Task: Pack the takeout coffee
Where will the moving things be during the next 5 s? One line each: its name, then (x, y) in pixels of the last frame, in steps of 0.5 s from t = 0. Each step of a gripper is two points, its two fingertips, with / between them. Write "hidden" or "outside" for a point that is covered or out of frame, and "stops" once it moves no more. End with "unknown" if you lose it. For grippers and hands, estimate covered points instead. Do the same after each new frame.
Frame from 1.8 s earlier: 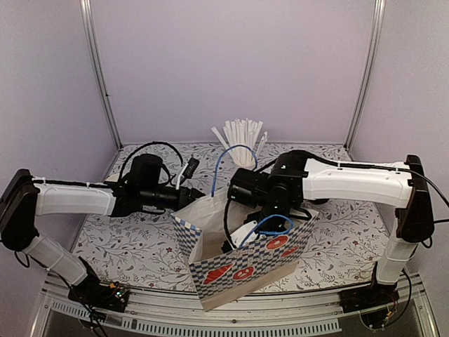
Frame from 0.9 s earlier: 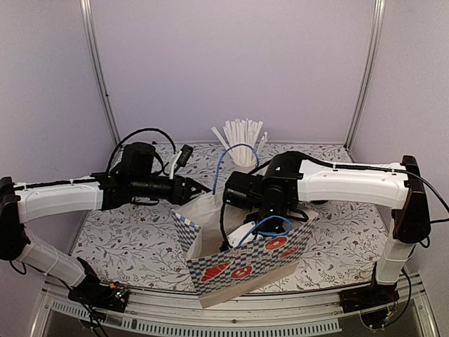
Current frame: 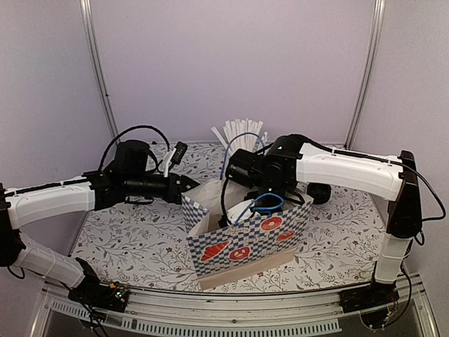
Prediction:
blue checkered paper bag: (245, 231) (244, 234) (257, 253) (261, 258) (253, 248) (242, 234) (235, 213) (238, 225) (240, 233) (232, 221) (222, 210)
coffee cup with black lid: hidden hidden hidden hidden hidden hidden (247, 215) (252, 230) (252, 234) hidden hidden
brown cardboard cup carrier: hidden hidden hidden hidden hidden hidden (224, 223) (228, 232) (228, 239) hidden hidden
robot's left gripper: (195, 187)/(206, 190) (186, 167)/(198, 172) (184, 155)/(194, 163) (216, 193)/(225, 203) (225, 200)/(227, 201) (224, 177)/(224, 177) (212, 160)/(212, 160) (217, 187)/(217, 187) (216, 212)/(216, 212) (206, 192)/(210, 198) (170, 147)/(187, 161)
robot's right gripper: (265, 239)/(256, 216) (267, 235)/(256, 206) (271, 220)/(259, 183) (272, 220)/(260, 183) (273, 217)/(262, 180) (280, 185)/(271, 145) (311, 150)/(314, 123) (311, 168)/(316, 145) (308, 172)/(313, 149) (302, 162)/(307, 141) (282, 145)/(288, 134)

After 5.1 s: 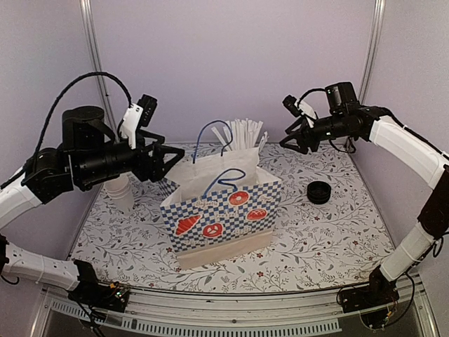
white wrapped straw: (229, 150) (229, 150) (229, 150) (229, 150) (229, 148) (217, 139) (188, 119) (159, 98) (175, 167) hidden hidden
robot's left gripper: (164, 139)/(183, 152) (169, 112)/(186, 113) (196, 127)/(210, 128) (208, 132)/(217, 132) (216, 128)/(216, 128) (212, 110)/(212, 110) (181, 63)/(181, 63) (129, 67)/(129, 67) (156, 144)/(156, 144) (169, 155)/(175, 158) (132, 134)/(146, 137)
robot's right gripper: (281, 144)/(288, 133) (312, 155)/(320, 140) (329, 163)/(338, 150) (330, 166)/(338, 153) (332, 166)/(340, 153) (331, 166)/(339, 154) (331, 166)/(339, 154) (330, 182)/(338, 170) (331, 181)/(339, 168) (332, 163)/(344, 147) (336, 124)/(354, 116)

